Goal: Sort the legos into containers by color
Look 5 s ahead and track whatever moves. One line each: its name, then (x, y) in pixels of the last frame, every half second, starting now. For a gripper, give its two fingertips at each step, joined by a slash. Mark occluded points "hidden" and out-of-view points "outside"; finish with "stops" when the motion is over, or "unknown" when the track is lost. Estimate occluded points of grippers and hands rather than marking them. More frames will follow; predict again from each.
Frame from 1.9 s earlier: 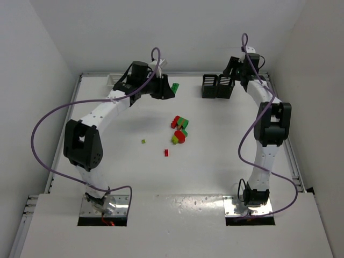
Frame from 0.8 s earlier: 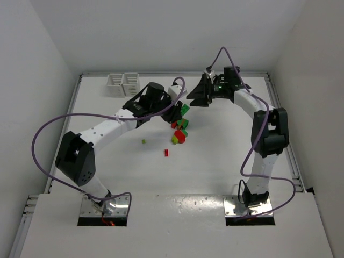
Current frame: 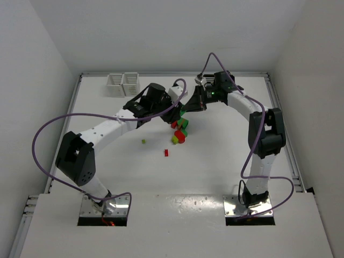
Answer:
flat green lego brick: (184, 110) (187, 96) (206, 84) (213, 81) (211, 88) (210, 91) stops
robot's left gripper: (176, 113)/(180, 118) (166, 105)/(177, 116) (134, 97)/(148, 101) (125, 105)/(140, 108) (123, 106)/(138, 109) (123, 123)/(131, 126) (134, 141)/(141, 149) (140, 139)/(146, 148) (142, 136)/(146, 144) (143, 139)/(144, 141) (140, 108)/(141, 109)
robot's right gripper: (182, 110)/(183, 111) (189, 96)/(190, 97) (209, 80)/(210, 79) (214, 77)/(216, 77) (211, 75)/(218, 75) (209, 83)/(217, 82) (215, 111)/(224, 110) (215, 114)/(224, 113) stops

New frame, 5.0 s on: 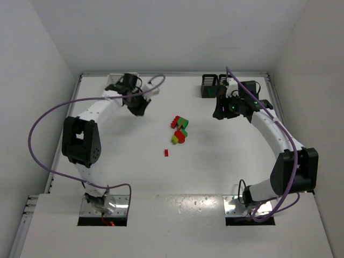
robot's left gripper: (141, 114)/(143, 115) (128, 78)/(131, 79) (131, 79)/(134, 79) (128, 78)/(135, 79) (130, 83)/(137, 85) (153, 147)/(152, 159) (165, 155)/(156, 163) (169, 152)/(161, 157) (171, 151)/(163, 156) (168, 153)/(165, 155) (148, 121)/(148, 124)
robot's right gripper: (214, 115)/(222, 114) (214, 115)/(222, 114) (213, 116)/(222, 114) (211, 117)/(219, 115) (199, 132)/(206, 128) (202, 131)/(209, 128) (207, 128)/(214, 126) (210, 126)/(218, 125) stops

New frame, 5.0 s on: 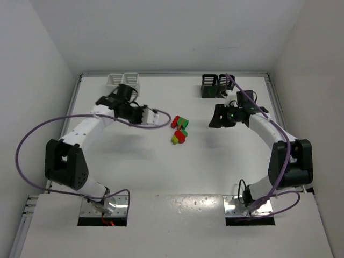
robot's left gripper: (148, 121)/(147, 124) (113, 77)/(115, 78) (113, 70)/(115, 71) (110, 74)/(120, 76) (108, 62)/(124, 68) (122, 95)/(135, 104) (132, 111)/(141, 122) (131, 112)/(139, 123) (131, 113)/(139, 124) (131, 115)/(139, 125) (138, 135)/(145, 141)
robot's right gripper: (210, 125)/(217, 125) (209, 125)/(216, 125) (209, 125)/(216, 125) (209, 125)/(216, 125) (208, 125)/(216, 124) (196, 132)/(203, 126) (199, 135)/(197, 125) (194, 142)/(189, 131) (188, 141)/(183, 128) (184, 141)/(181, 134) (188, 146)/(187, 140)

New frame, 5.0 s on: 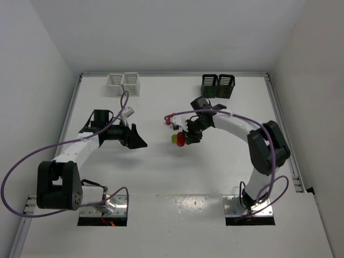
square lime lego brick: (175, 139) (170, 130) (163, 126) (153, 123) (144, 119) (133, 113) (138, 114) (140, 117) (143, 120) (145, 123) (150, 126)
red oval lego brick: (181, 139) (176, 133) (169, 129) (159, 124) (150, 120) (139, 113) (143, 115) (146, 117) (148, 120) (150, 123) (156, 127)
robot's left gripper: (140, 140)/(147, 145) (159, 133)/(163, 131) (169, 130)/(173, 129) (167, 130)/(170, 129) (146, 118)/(148, 116) (131, 109)/(134, 110) (139, 111)/(143, 113) (141, 113)/(145, 114) (143, 114)/(146, 116) (147, 118)/(149, 120) (152, 122)/(153, 124)
robot's right gripper: (187, 143)/(186, 137) (180, 136)/(181, 131) (178, 139)/(179, 133) (177, 138)/(178, 133) (186, 141)/(187, 136) (188, 89)/(192, 86) (210, 78)/(215, 76) (207, 81)/(215, 78) (196, 82)/(204, 78) (180, 111)/(180, 110) (166, 119)/(165, 118)

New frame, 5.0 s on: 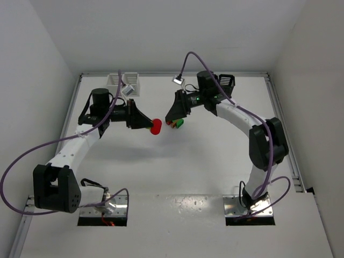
square lime lego brick: (150, 126) (150, 126) (150, 127) (150, 130) (150, 129) (148, 127) (139, 98) (131, 81) (129, 77) hidden hidden
red oval lego brick: (156, 127) (156, 127) (156, 128) (157, 131) (158, 131) (161, 130) (172, 124) (182, 118) (182, 119) (182, 119) (176, 122)
robot's left gripper: (152, 122)/(153, 124) (153, 122)/(154, 124) (153, 123)/(154, 125) (151, 122)/(153, 124) (151, 124)/(152, 126) (151, 125)/(152, 126) (134, 86)/(137, 87) (128, 79)/(133, 79) (126, 74)/(131, 74) (126, 80)/(136, 79) (150, 109)/(154, 116)
robot's right gripper: (166, 119)/(165, 118) (159, 126)/(159, 125) (158, 128)/(158, 127) (160, 131)/(159, 131) (160, 130)/(159, 130) (161, 130)/(161, 129) (177, 124)/(178, 122) (184, 119)/(186, 117) (184, 120)/(186, 118) (183, 120)/(186, 118) (177, 122)/(178, 120)

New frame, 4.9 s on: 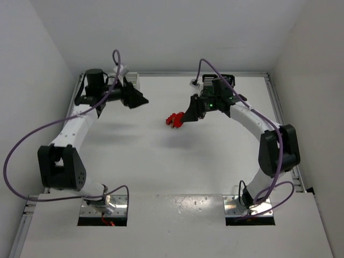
red oval lego brick: (178, 120) (167, 128) (164, 132) (139, 91) (120, 65) (114, 78) (115, 84) stops
robot's left gripper: (143, 95)/(148, 100) (161, 125)/(162, 132) (166, 132)/(166, 136) (141, 97)/(144, 100) (117, 66)/(123, 66) (109, 75)/(116, 75) (103, 66)/(114, 65) (102, 70)/(116, 73) (110, 93)/(122, 95) (110, 93)/(122, 95) (113, 99)/(125, 101)
robot's right gripper: (180, 120)/(182, 119) (170, 128)/(170, 126) (167, 133)/(166, 130) (175, 120)/(180, 115) (184, 122)/(192, 117) (185, 121)/(194, 116) (186, 122)/(195, 117) (184, 128)/(195, 121) (177, 130)/(188, 121) (178, 128)/(188, 119) (177, 128)/(186, 118)

